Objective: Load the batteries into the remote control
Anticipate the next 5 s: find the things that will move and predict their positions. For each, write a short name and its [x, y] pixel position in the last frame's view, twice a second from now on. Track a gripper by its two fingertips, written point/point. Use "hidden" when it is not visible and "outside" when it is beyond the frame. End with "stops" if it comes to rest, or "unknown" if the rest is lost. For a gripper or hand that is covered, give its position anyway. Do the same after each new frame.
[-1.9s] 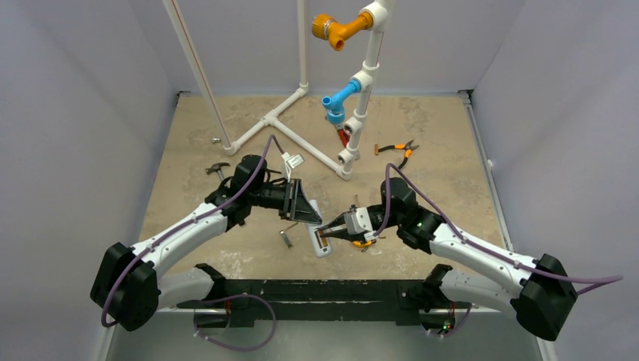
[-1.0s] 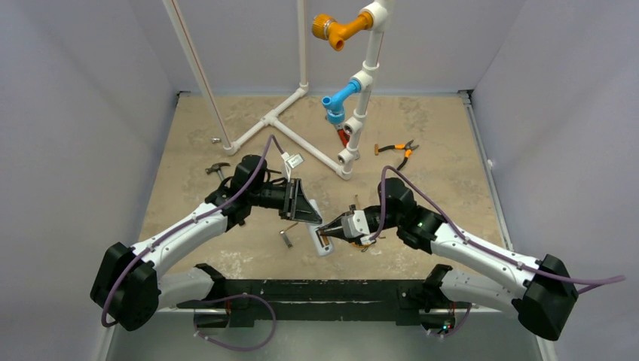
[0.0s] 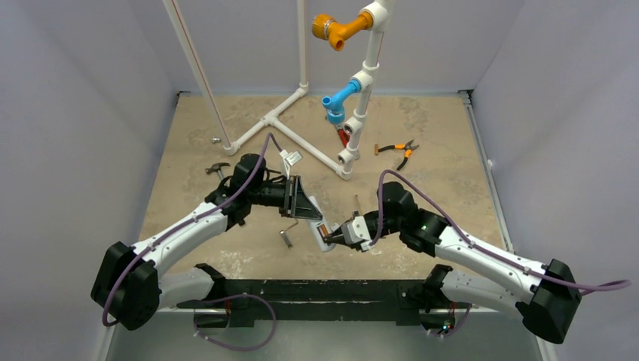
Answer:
robot's right gripper: [325, 240]/[324, 238] [327, 238]/[326, 230] [320, 224]/[324, 211] [318, 230]/[324, 217] [317, 224]/[320, 219] [316, 223]/[319, 218] [318, 218]/[326, 202] [376, 181]/[391, 182] [372, 145]/[389, 150] [373, 143]/[385, 145] [370, 146]/[380, 146]

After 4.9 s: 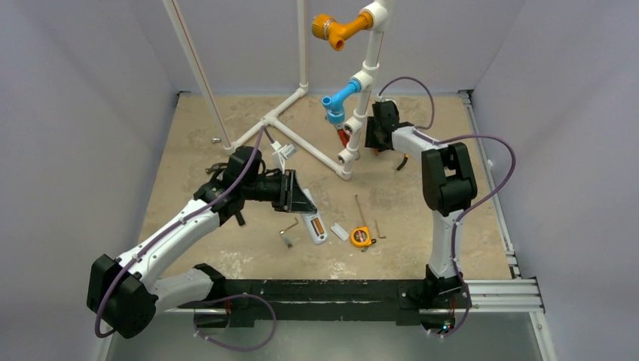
white remote control: [313, 216] [313, 216] [313, 216] [313, 216] [313, 216] [313, 202] [313, 195] [306, 200] stops
orange battery: [318, 225] [318, 225] [318, 225] [318, 225] [318, 225] [320, 212] [321, 204] [316, 209] stops
orange battery: [376, 150] [376, 150] [376, 150] [373, 153] [383, 161] [378, 164] [372, 170] [371, 172] [368, 171] hidden hidden
robot's left gripper: [313, 209]/[316, 209] [313, 209]/[316, 209] [313, 208]/[316, 209] [313, 208]/[316, 209] [313, 208]/[316, 209] [313, 194]/[316, 195] [312, 186]/[314, 188] [303, 192]/[304, 197] [302, 196]/[302, 203] [305, 195]/[305, 201] [299, 193]/[299, 199]
robot's right gripper: [370, 144]/[380, 145] [372, 147]/[378, 147] [375, 148]/[377, 148] [372, 149]/[374, 150] [383, 154]/[385, 154] [379, 159]/[380, 157] [372, 167]/[373, 164] [372, 171]/[373, 169] [367, 166]/[367, 165] [369, 175]/[371, 175] [389, 199]/[391, 200]

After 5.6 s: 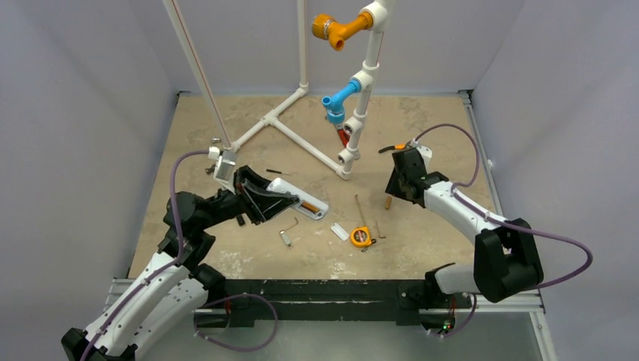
robot's right gripper: [391, 189]/[402, 193] [391, 187]/[396, 187] [385, 193]/[387, 193] [385, 193]/[386, 194] [392, 200]/[393, 200] [394, 193]/[395, 193] [407, 199]/[408, 199] [403, 210]/[404, 210] [400, 212]/[401, 212] [395, 208]/[397, 209] [388, 202]/[389, 202]

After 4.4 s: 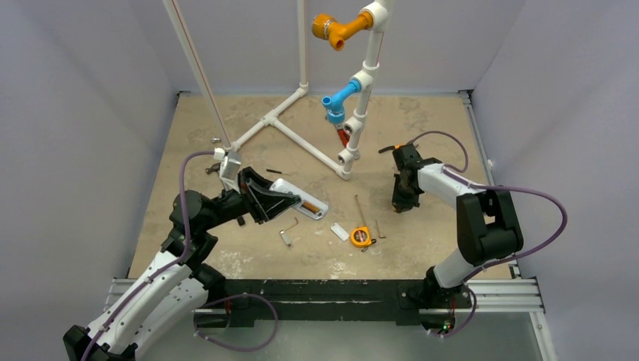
orange battery: [394, 206] [386, 203] [381, 200] [380, 199] [380, 199] [380, 199] [384, 202] [385, 209] [383, 217] stops
robot's right gripper: [398, 210]/[399, 211] [390, 204]/[391, 204] [386, 200]/[387, 200] [383, 187]/[385, 187] [381, 186]/[383, 187] [379, 191]/[382, 192] [384, 194]/[387, 194] [391, 207]/[394, 207] [389, 212]/[392, 212] [387, 202]/[394, 202] [380, 212]/[389, 211]

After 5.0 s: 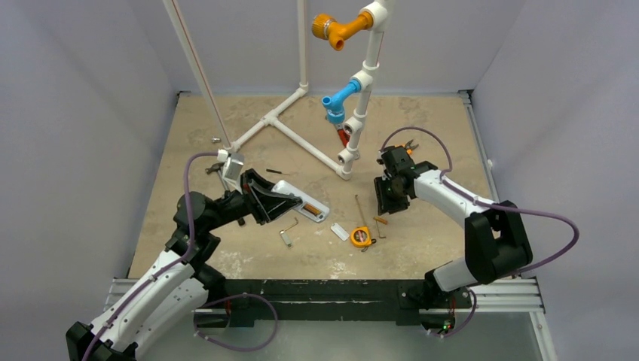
orange battery: [381, 220] [381, 220] [382, 221] [383, 220] [383, 218] [383, 218] [381, 216] [368, 203] [356, 190] [338, 192] [325, 204]
robot's right gripper: [380, 213]/[388, 212] [379, 218]/[387, 217] [380, 221]/[384, 221] [382, 218]/[385, 218] [382, 216]/[388, 216] [382, 217]/[387, 216] [383, 217]/[385, 217] [385, 188]/[387, 188] [369, 183]/[371, 182] [326, 205]/[327, 204] [323, 210]/[324, 209]

